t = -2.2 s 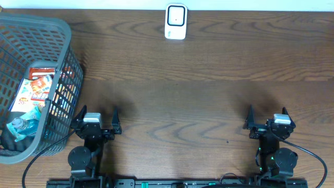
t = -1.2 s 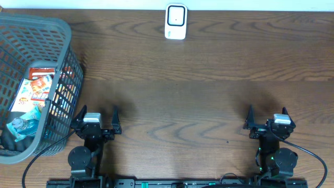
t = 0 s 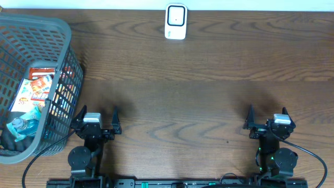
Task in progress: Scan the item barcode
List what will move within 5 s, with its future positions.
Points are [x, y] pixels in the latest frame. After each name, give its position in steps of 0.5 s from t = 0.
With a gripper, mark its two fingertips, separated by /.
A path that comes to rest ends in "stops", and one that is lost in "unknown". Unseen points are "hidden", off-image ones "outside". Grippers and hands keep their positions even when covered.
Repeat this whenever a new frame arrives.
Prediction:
robot's left gripper: [88, 106]/[116, 107] [88, 106]/[116, 107] [88, 106]/[116, 107] [88, 106]/[116, 107] [88, 105]/[116, 107] [88, 102]/[117, 104] [101, 80]/[128, 87] [109, 71]/[133, 77] [112, 67]/[135, 73] [111, 63]/[134, 68] [93, 55]/[119, 49]

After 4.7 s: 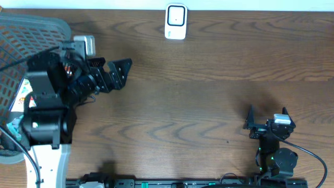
blue mouthwash bottle: [26, 126] hidden hidden [26, 126] [26, 126] [26, 126] [26, 126] [26, 121] [25, 110] [26, 80] [91, 58]
robot's left gripper: [106, 60]/[130, 61] [80, 52]/[108, 43] [43, 64]/[67, 42] [12, 92]/[28, 63] [14, 136]/[13, 103] [22, 139]/[22, 110] [29, 141]/[30, 115] [28, 131]/[29, 122] [25, 125]/[26, 115] [3, 90]/[2, 79] [90, 62]/[94, 54]

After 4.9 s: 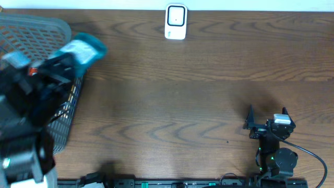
blue mouthwash bottle: [79, 54] [139, 71] [162, 82] [160, 85] [158, 86] [155, 89] [152, 90] stops
robot's left gripper: [70, 65]/[73, 56] [148, 70]/[156, 64] [154, 82]/[162, 79] [153, 81]/[162, 82] [154, 81]/[161, 84] [151, 84]/[160, 89] [142, 81]/[164, 94] [86, 61]/[120, 63] [2, 121]/[17, 87] [27, 136]/[27, 108] [35, 139]/[33, 113]

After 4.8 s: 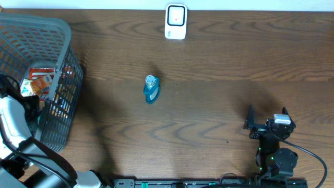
light teal wipes pack: [24, 124] hidden hidden hidden [9, 92] [74, 55] [173, 68] [205, 97] [202, 105] stops
robot's left gripper: [34, 136]/[34, 110] [36, 143]/[32, 118] [34, 131]/[33, 127] [37, 132]/[37, 131] [11, 101]/[10, 99] [81, 55]/[81, 54] [187, 78]/[188, 78] [201, 106]/[203, 107] [197, 109]/[199, 109] [187, 108]/[207, 110] [183, 87]/[210, 95]

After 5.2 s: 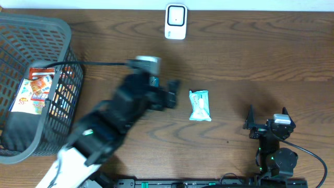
small orange tissue pack: [41, 85] [41, 85] [41, 85] [41, 85] [41, 85] [41, 85] [42, 82] [64, 71] [98, 54] [142, 47] [209, 79]
robot's left gripper: [149, 78]/[179, 81] [55, 97]/[79, 76] [24, 111]/[40, 83] [15, 120]/[25, 92] [28, 108]/[36, 84] [31, 97]/[40, 75] [48, 85]/[48, 84] [23, 82]/[24, 81] [33, 57]/[33, 56] [151, 53]/[152, 53] [201, 82]/[202, 82]

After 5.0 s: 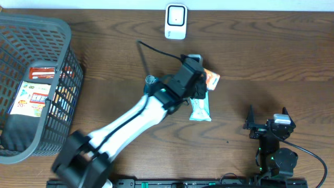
robot's left gripper: [201, 82]/[202, 82] [195, 94]/[204, 94] [193, 89]/[217, 90] [160, 71]/[190, 70] [33, 87]/[55, 59] [23, 115]/[28, 86] [44, 119]/[49, 94] [49, 106]/[49, 105] [29, 94]/[29, 93] [6, 113]/[13, 83] [40, 122]/[48, 98]

